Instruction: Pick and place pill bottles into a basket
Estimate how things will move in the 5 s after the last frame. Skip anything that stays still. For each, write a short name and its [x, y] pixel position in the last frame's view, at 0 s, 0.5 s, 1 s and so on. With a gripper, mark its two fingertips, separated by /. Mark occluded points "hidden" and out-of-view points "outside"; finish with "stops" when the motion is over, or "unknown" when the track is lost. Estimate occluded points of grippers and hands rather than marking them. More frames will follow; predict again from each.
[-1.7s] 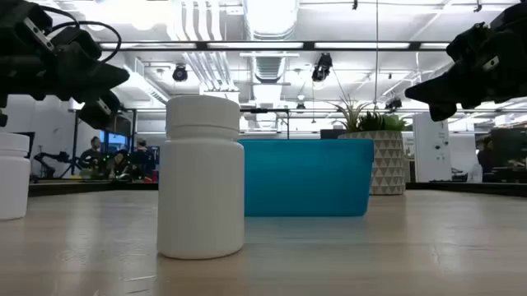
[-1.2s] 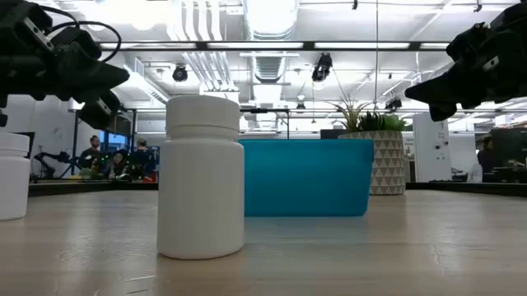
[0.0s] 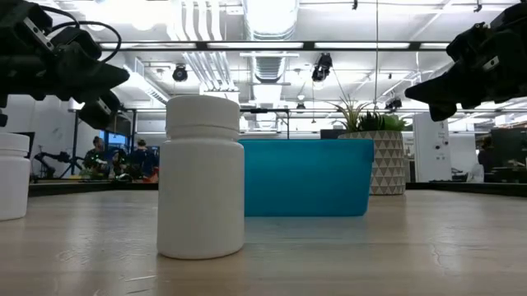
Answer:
robot's left gripper: [127, 84]/[127, 84] [127, 84]/[127, 84] [127, 84]/[127, 84] [127, 84]/[127, 84] [128, 84]/[128, 84] [132, 87]/[132, 87] [132, 87]/[132, 87] [132, 87]/[132, 87] [133, 93]/[133, 93] [133, 102]/[133, 102] [133, 103]/[133, 103]
robot's right gripper: [404, 95]/[404, 95] [404, 92]/[404, 92] [402, 58]/[402, 58] [394, 72]/[394, 72] [381, 24]/[381, 24] [350, 62]/[351, 63] [318, 102]/[337, 112] [330, 126]/[357, 131] [331, 134]/[358, 138] [331, 152]/[360, 156] [333, 166]/[358, 169]

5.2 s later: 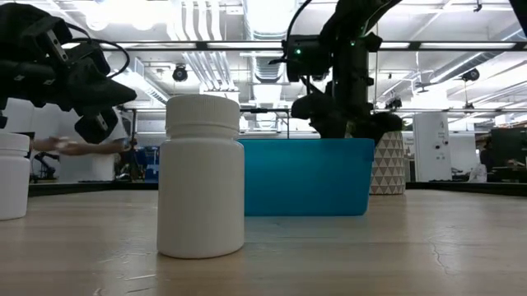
white pill bottle: hidden hidden hidden hidden [308, 70] [299, 81] [310, 119] [320, 145] [323, 156] [323, 161] [322, 165]
robot's right gripper: [334, 171]/[357, 173] [338, 171]/[355, 173] [338, 168]/[354, 170] [328, 116]/[341, 121] [293, 41]/[304, 55] [293, 64]/[303, 75] [305, 111]/[312, 117] [310, 130]/[317, 135] [314, 147]/[321, 151] [312, 150]/[320, 153] [313, 151]/[321, 154]

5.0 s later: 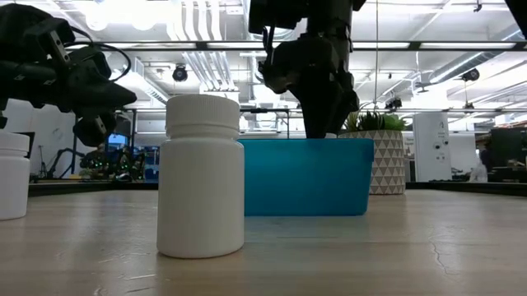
robot's left gripper: [133, 106]/[133, 106] [133, 106]/[133, 106] [133, 105]/[133, 105] [133, 104]/[133, 103] [155, 81]/[146, 64] [186, 97]/[178, 87] [202, 130]/[195, 125] [204, 146]/[194, 142] [206, 158]/[198, 157] [206, 168]/[198, 167] [205, 168]/[199, 168]
robot's right gripper: [313, 151]/[321, 154] [317, 155]/[325, 158] [307, 135]/[320, 142] [304, 71]/[319, 82] [330, 64]/[343, 70] [367, 65]/[379, 74] [390, 68]/[400, 79] [399, 81]/[407, 88] stops

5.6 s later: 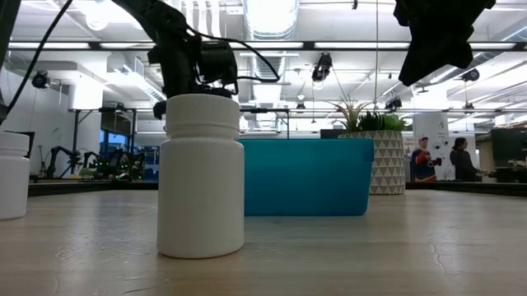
white pill bottle: hidden [217, 77] [219, 69] [227, 66] [238, 70] [248, 100] [244, 129] [237, 151] hidden hidden hidden
robot's left gripper: [202, 163]/[197, 162] [217, 103]/[216, 98] [224, 69]/[222, 59] [230, 53]/[229, 40] [239, 58]/[239, 44] [256, 100]/[257, 90] [246, 124]/[246, 119] [243, 142]/[243, 141] [234, 154]/[233, 154] [234, 154]/[232, 154] [226, 162]/[222, 163]

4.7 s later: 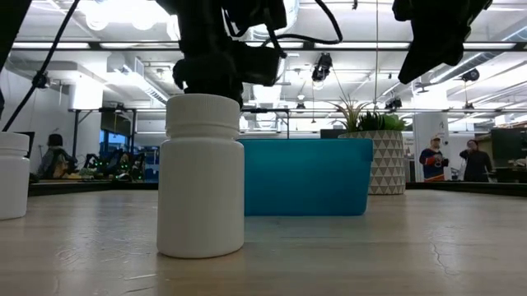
robot's left gripper: [230, 158]/[227, 158] [229, 158]/[226, 158] [250, 110]/[251, 102] [250, 2]/outside outside outside [110, 22]/outside [34, 63]/outside [34, 91]/outside [8, 89]/outside [2, 102]/outside
robot's right gripper: [399, 81]/[401, 83] [399, 81]/[401, 83] [401, 81]/[402, 83] [400, 80]/[401, 83] [397, 78]/[398, 80] [406, 69]/[407, 74] [405, 70]/[407, 76] [400, 71]/[402, 76] [397, 69]/[399, 74] [394, 67]/[396, 72] [392, 67]/[395, 72]

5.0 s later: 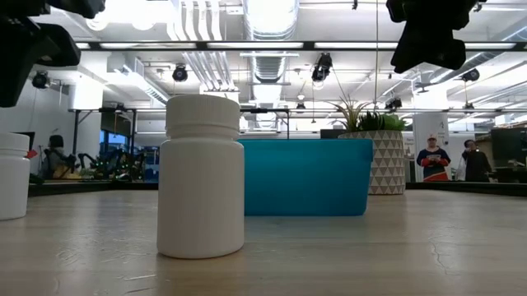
white pill bottle: [2, 176] [2, 176] [2, 176] [2, 176] [2, 176] [3, 176] [4, 174] [24, 127] [94, 61] [195, 63] [221, 97]
robot's left gripper: [2, 102]/outside outside outside [23, 119]/outside [35, 149]/outside [27, 156]/outside [15, 158]/outside [17, 134]/outside [122, 36]/[110, 14] [206, 54]/[200, 40] [228, 94]/[215, 89]

